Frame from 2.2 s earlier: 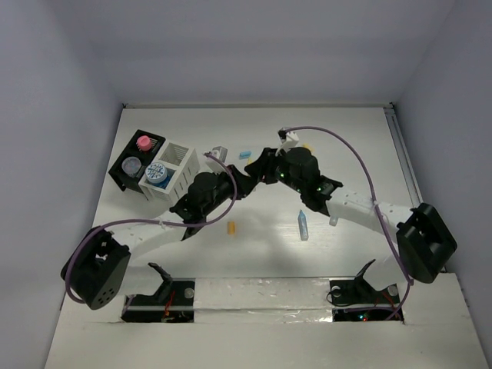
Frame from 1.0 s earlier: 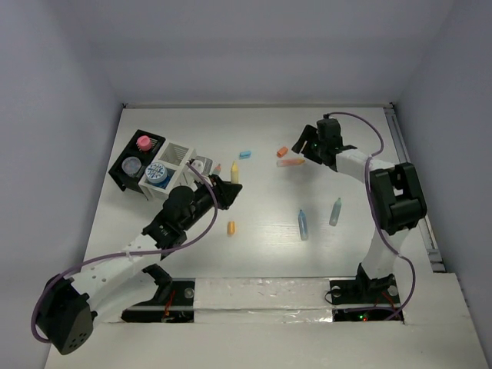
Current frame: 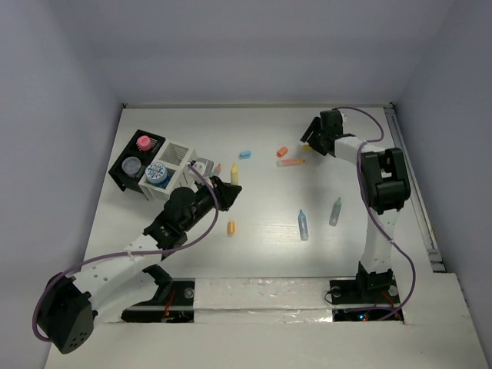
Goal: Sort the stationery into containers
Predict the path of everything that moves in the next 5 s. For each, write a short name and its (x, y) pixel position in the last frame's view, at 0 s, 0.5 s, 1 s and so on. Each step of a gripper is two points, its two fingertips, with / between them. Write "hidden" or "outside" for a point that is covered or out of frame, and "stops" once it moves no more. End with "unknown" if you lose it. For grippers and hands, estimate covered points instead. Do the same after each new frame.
yellow highlighter: (234, 177) (235, 177) (235, 177) (235, 178) (237, 178) (249, 177) (261, 176) (265, 173) stops
yellow cap: (306, 148) (306, 148) (305, 148) (304, 148) (301, 145) (291, 134) (280, 124) (271, 134) (263, 141) (264, 142) (263, 147)
left gripper: (241, 187)/(240, 190) (242, 187)/(241, 190) (242, 187)/(240, 190) (242, 188)/(240, 191) (244, 188)/(242, 191) (256, 185)/(255, 189) (268, 183)/(267, 187) (273, 180)/(272, 184) stops
right gripper: (301, 140)/(312, 148) (300, 140)/(311, 148) (301, 144)/(309, 150) (301, 144)/(307, 149) (299, 142)/(304, 146) (288, 131)/(293, 135) (278, 122)/(282, 126) (270, 133)/(273, 136) (262, 139)/(265, 142) (263, 141)/(266, 144) (262, 145)/(265, 148)

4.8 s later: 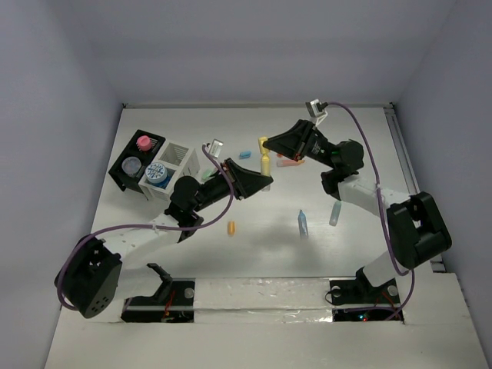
yellow highlighter: (265, 171) (265, 168) (267, 166) (265, 170) (266, 173) (269, 173) (269, 175) (254, 176) (230, 168) (205, 148) (185, 133)
yellow cap: (264, 145) (262, 148) (268, 146) (266, 150) (268, 155) (272, 157) (272, 158) (254, 160) (228, 152) (204, 132) (183, 119)
left gripper: (273, 178)/(272, 181) (272, 176)/(272, 180) (274, 173)/(273, 177) (272, 178)/(272, 182) (271, 182)/(271, 186) (273, 183)/(273, 187) (275, 184)/(275, 188) (262, 184)/(261, 188) (235, 184)/(229, 188) (199, 184)/(180, 187) (170, 184)/(141, 186)
right gripper: (263, 144)/(266, 147) (262, 147)/(265, 151) (266, 145)/(269, 149) (265, 149)/(268, 153) (266, 154)/(269, 158) (271, 156)/(274, 160) (270, 158)/(273, 161) (252, 159)/(255, 162) (227, 151)/(230, 154) (202, 131)/(205, 134) (181, 117)/(184, 120)

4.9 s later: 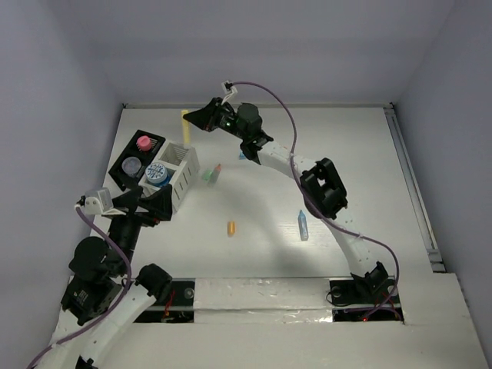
yellow highlighter: (186, 131) (180, 140) (174, 149) (171, 157) stops
yellow cap: (184, 117) (178, 125) (170, 139) (165, 153) (163, 158) stops
grey highlighter with orange tip: (214, 175) (214, 175) (214, 175) (214, 175) (214, 175) (214, 175) (216, 174) (220, 173) (228, 166) (235, 159) (235, 164)
left gripper: (171, 184)/(141, 187) (168, 182)/(138, 184) (173, 180)/(142, 181) (179, 178)/(147, 179) (184, 177)/(152, 177) (186, 177)/(154, 177) (185, 178)/(153, 177) (189, 179)/(158, 177) (206, 185)/(174, 179) (226, 190)/(191, 178) (236, 182)/(203, 168)
right gripper: (183, 115)/(186, 118) (175, 125)/(178, 128) (184, 137)/(192, 143) (199, 150)/(212, 159) (212, 167)/(227, 169) (214, 175)/(227, 172) (215, 177)/(224, 176) (217, 179)/(224, 178) (224, 170)/(231, 173) (230, 158)/(237, 167) (229, 161)/(235, 168)

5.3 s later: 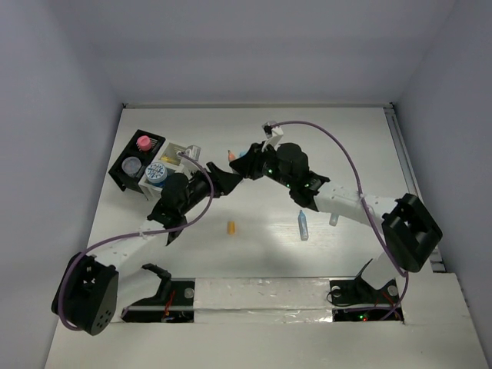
grey highlighter with orange tip: (234, 166) (234, 167) (234, 168) (229, 178) (233, 188) (236, 192) (237, 193) (237, 193) (237, 193) (240, 193) (246, 185)
red-orange cap: hidden hidden (282, 151) hidden (282, 151) (282, 151) (282, 152) (280, 152) (279, 150) (274, 142) (251, 149)
left gripper: (242, 177)/(210, 162) (242, 176)/(222, 170) (241, 176)/(234, 178) (236, 186)/(234, 189) (240, 196)/(238, 200) (243, 201)/(241, 204) (243, 201)/(241, 204) (244, 201)/(241, 204) (244, 201)/(242, 205) (246, 200)/(244, 204) (252, 191)/(250, 195)
right gripper: (229, 163)/(234, 169) (229, 164)/(236, 171) (230, 166)/(237, 173) (256, 149)/(269, 161) (267, 144)/(281, 150) (273, 146)/(287, 148) (272, 149)/(286, 152) (272, 149)/(284, 152) (274, 147)/(282, 149) (268, 138)/(276, 143) (246, 143)/(252, 149)

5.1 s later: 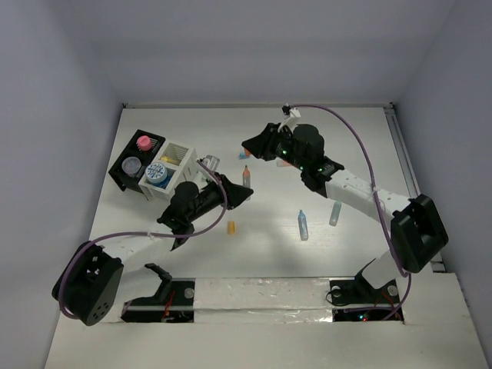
grey highlighter with orange tip: (247, 183) (247, 181) (247, 179) (245, 176) (244, 174) (243, 181) (242, 191) (240, 190) (232, 176) (210, 149) (189, 143)
red-orange cap: (247, 150) (245, 153) (244, 156) (243, 161) (241, 161) (242, 167) (244, 177) (243, 175) (233, 161) (209, 133) (187, 127)
left gripper: (254, 190)/(251, 194) (254, 187)/(251, 191) (254, 185)/(251, 189) (253, 182)/(250, 186) (251, 180)/(249, 184) (250, 188)/(248, 192) (248, 198)/(246, 202) (245, 197)/(243, 201) (235, 190)/(221, 188) (197, 182)/(166, 178) (171, 183)/(141, 184)
right gripper: (241, 144)/(248, 150) (240, 147)/(246, 152) (238, 150)/(244, 155) (237, 154)/(243, 159) (236, 153)/(242, 159) (238, 160)/(243, 166) (240, 171)/(246, 177) (239, 171)/(244, 176) (228, 157)/(234, 162) (203, 128)/(209, 134) (180, 123)/(187, 128)

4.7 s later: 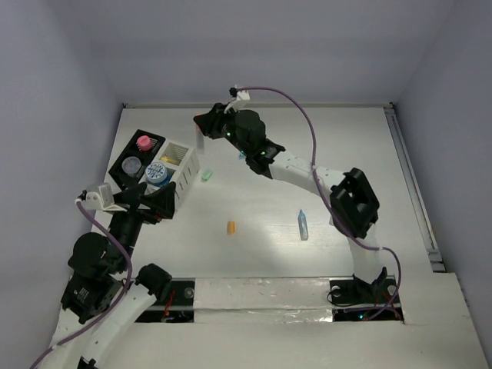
grey highlighter with orange tip: (200, 138) (182, 145) (170, 151) (173, 155) (175, 158) (175, 158) (175, 158) (175, 158) (175, 158) hidden hidden
red-orange cap: (199, 123) (179, 129) (165, 136) (169, 146) (171, 155) stops
left gripper: (175, 182)/(145, 183) (169, 183)/(139, 184) (169, 183)/(138, 184) (186, 180)/(156, 179) (201, 178)/(171, 176) (211, 182)/(178, 177) (218, 185)/(182, 178) (221, 186)/(184, 178) (225, 187)/(188, 177) (230, 185)/(195, 173) (234, 182)/(201, 168)
right gripper: (193, 118)/(199, 124) (172, 126)/(179, 131) (168, 138)/(177, 144) (220, 166)/(230, 175) (263, 186)/(274, 197) (272, 172)/(285, 179) (277, 157)/(290, 162) (282, 154)/(292, 156) (285, 155)/(292, 156) (284, 160)/(293, 158) (284, 165)/(294, 160)

